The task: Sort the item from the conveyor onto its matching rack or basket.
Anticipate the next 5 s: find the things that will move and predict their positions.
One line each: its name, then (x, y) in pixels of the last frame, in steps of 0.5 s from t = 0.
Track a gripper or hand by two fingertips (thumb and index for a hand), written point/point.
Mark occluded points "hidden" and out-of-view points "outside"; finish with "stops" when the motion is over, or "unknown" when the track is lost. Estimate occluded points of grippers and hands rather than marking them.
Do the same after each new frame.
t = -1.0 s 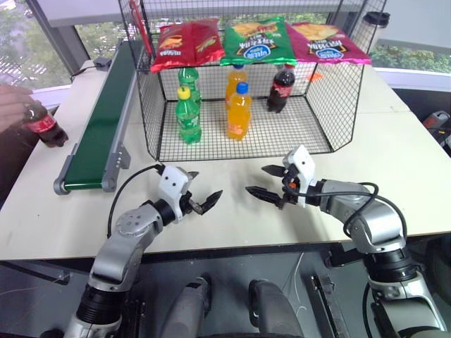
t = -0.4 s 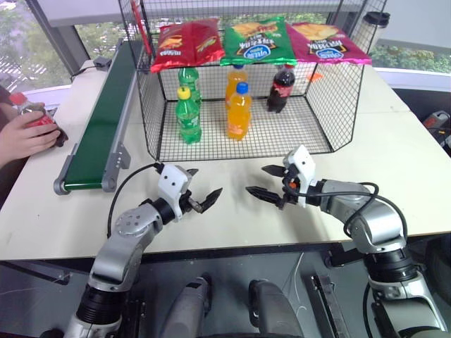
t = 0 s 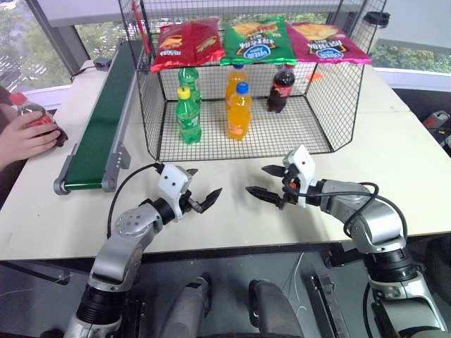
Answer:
cola bottle with red cap: (41, 121) (31, 98) (113, 35) (118, 41) (109, 56) (104, 72) (94, 95) (82, 119) (69, 146) (80, 139) (145, 135)
left gripper: (198, 169)/(222, 188) (199, 170)/(223, 189) (199, 170)/(223, 189) (199, 170)/(223, 189) (132, 139)/(163, 155) (49, 151)/(87, 151) (53, 155)/(92, 154) (58, 156)/(99, 156) (65, 158)/(106, 159) (87, 147)/(121, 150) (153, 147)/(178, 156)
right gripper: (261, 168)/(245, 188) (261, 168)/(245, 189) (261, 168)/(245, 189) (259, 170)/(245, 189) (242, 156)/(230, 187) (228, 158)/(221, 192) (230, 160)/(222, 193) (232, 162)/(224, 193) (233, 163)/(225, 194) (234, 160)/(225, 191) (232, 152)/(222, 185)
human hand: (42, 113)/(57, 126) (38, 93)/(51, 105) (106, 25)/(122, 24) (88, 22)/(103, 32) (41, 115)/(47, 123) (51, 113)/(51, 122) (50, 114)/(50, 123) (48, 115)/(48, 124) (41, 125)/(39, 132) (49, 115)/(46, 124) (45, 117)/(44, 126)

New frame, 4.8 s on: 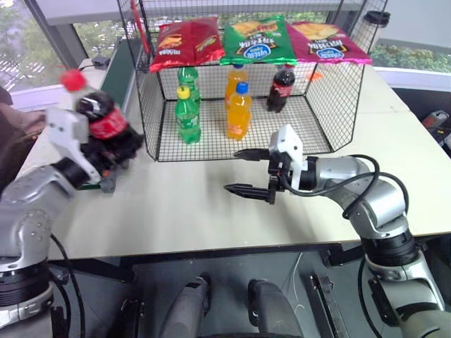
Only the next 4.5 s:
cola bottle with red cap: (103, 118) (209, 162) (224, 171) (234, 177) (234, 176) (247, 151) (274, 124) (289, 119) (290, 116) (291, 114)
left gripper: (111, 132)/(144, 135) (216, 169)/(229, 187) (229, 178)/(240, 197) (237, 183)/(247, 202) (237, 176)/(250, 202) (218, 171)/(234, 198) (201, 165)/(221, 187) (198, 161)/(220, 181) stops
right gripper: (233, 155)/(223, 187) (231, 149)/(221, 182) (230, 148)/(220, 178) (227, 150)/(220, 170) (227, 150)/(222, 166) (244, 128)/(237, 139) (275, 100)/(266, 107) (293, 93)/(282, 100) (295, 90)/(279, 100) (297, 88)/(277, 99)

